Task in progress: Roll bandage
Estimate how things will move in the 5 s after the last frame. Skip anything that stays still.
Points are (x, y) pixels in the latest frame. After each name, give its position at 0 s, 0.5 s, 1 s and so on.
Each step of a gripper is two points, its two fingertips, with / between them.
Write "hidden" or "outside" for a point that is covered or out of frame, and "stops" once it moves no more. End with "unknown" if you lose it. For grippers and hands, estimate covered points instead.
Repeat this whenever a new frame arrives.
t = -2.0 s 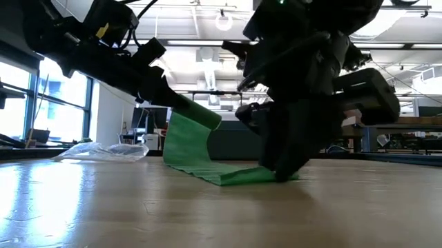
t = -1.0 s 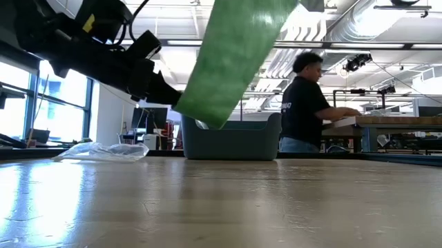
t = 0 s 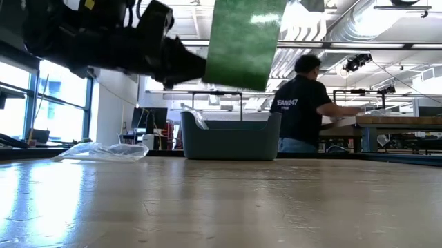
green bandage: (245, 38) (244, 33) (240, 39) (253, 30) (258, 24) (264, 24) (250, 50) (235, 76) stops
robot's left gripper: (219, 72)/(219, 71) (219, 62)/(219, 62) (218, 65)/(218, 65) (231, 38)/(231, 37) outside outside outside outside outside outside outside
robot's right gripper: outside outside outside outside (288, 11)/(288, 11) (278, 41)/(278, 41) (273, 98)/(273, 98) (316, 67)/(297, 83) outside outside outside

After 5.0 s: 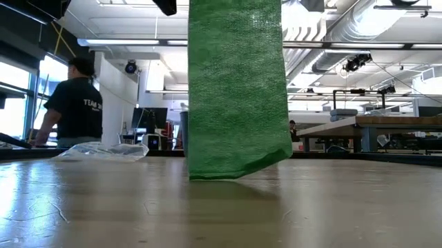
green bandage: (237, 79) (271, 95) (244, 86) (235, 70) (243, 72) (250, 74) (254, 75) (247, 72) (240, 69) (243, 77) (198, 131)
robot's left gripper: outside (191, 7)/outside outside outside outside outside outside outside outside (227, 12)/(228, 12) (190, 102)/(191, 102)
robot's right gripper: outside outside outside outside outside outside outside outside outside outside (250, 111)/(241, 118)

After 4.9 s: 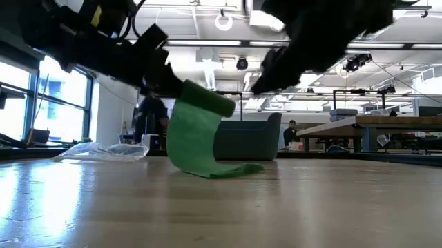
green bandage: (200, 130) (192, 139) (201, 133) (219, 77) (223, 48) (238, 47) (240, 43) (224, 47) (220, 54) (219, 58) (218, 54)
robot's left gripper: (195, 95)/(196, 94) (184, 110)/(185, 110) (180, 111)/(182, 111) (171, 115)/(172, 114) (180, 103)/(180, 103) (192, 52)/(192, 51) (191, 67)/(191, 67) (186, 87)/(186, 86) (193, 83)/(193, 82) (194, 90)/(194, 89) (200, 90)/(200, 89)
robot's right gripper: (262, 78)/(251, 88) (242, 163)/(231, 162) (245, 179)/(244, 179) (276, 53)/(276, 53) outside (296, 19)/(296, 19) (329, 6)/(329, 6) outside outside outside outside

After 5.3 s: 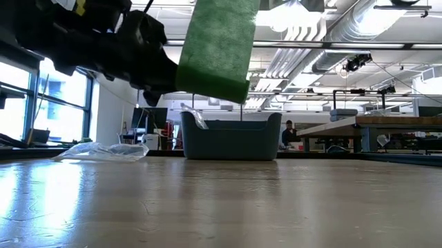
green bandage: (218, 51) (219, 52) (233, 37) (226, 39) (207, 38) (199, 30) (213, 38) (218, 38) (223, 37) (226, 37) (227, 36)
robot's left gripper: (199, 86)/(199, 85) (197, 90)/(197, 89) (208, 58)/(208, 57) (203, 85)/(203, 85) (190, 72)/(189, 70) (166, 27)/(164, 25) outside outside outside outside outside
robot's right gripper: outside outside outside outside outside (241, 73)/(241, 73) (255, 74)/(249, 84) outside outside outside outside

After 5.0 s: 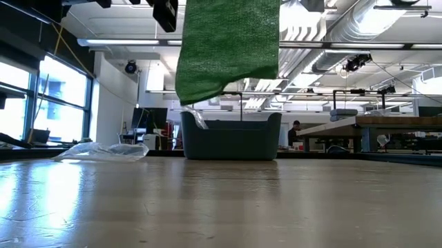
green bandage: (227, 36) (233, 38) (259, 36) (263, 32) (256, 29) (256, 30) (257, 30) (258, 30) (245, 30) (243, 75) (248, 136)
robot's left gripper: outside outside outside outside outside outside outside outside outside outside (238, 117)/(238, 117)
robot's right gripper: outside outside outside outside outside outside outside outside outside outside (287, 53)/(282, 60)

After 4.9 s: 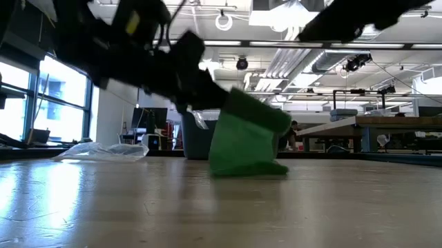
green bandage: (249, 134) (244, 141) (237, 148) (236, 149) (238, 137) (236, 87) (242, 52) (243, 39) (230, 46) (222, 50) (219, 52)
robot's left gripper: (238, 102)/(238, 101) (234, 120)/(235, 120) (223, 138)/(229, 135) (221, 140)/(228, 136) (212, 132)/(217, 130) (209, 106)/(209, 106) (218, 87)/(218, 87) (209, 56)/(209, 55) (200, 70)/(200, 70) (197, 72)/(197, 72) (194, 79)/(194, 79)
robot's right gripper: (304, 26)/(298, 34) (261, 138)/(253, 141) (240, 149)/(232, 143) (241, 172)/(231, 164) (242, 158)/(242, 158) (237, 58)/(237, 58) (236, 9)/(236, 9) (246, 15)/(246, 15) (221, 4)/(221, 4) (219, 17)/(219, 17) (222, 5)/(222, 5)

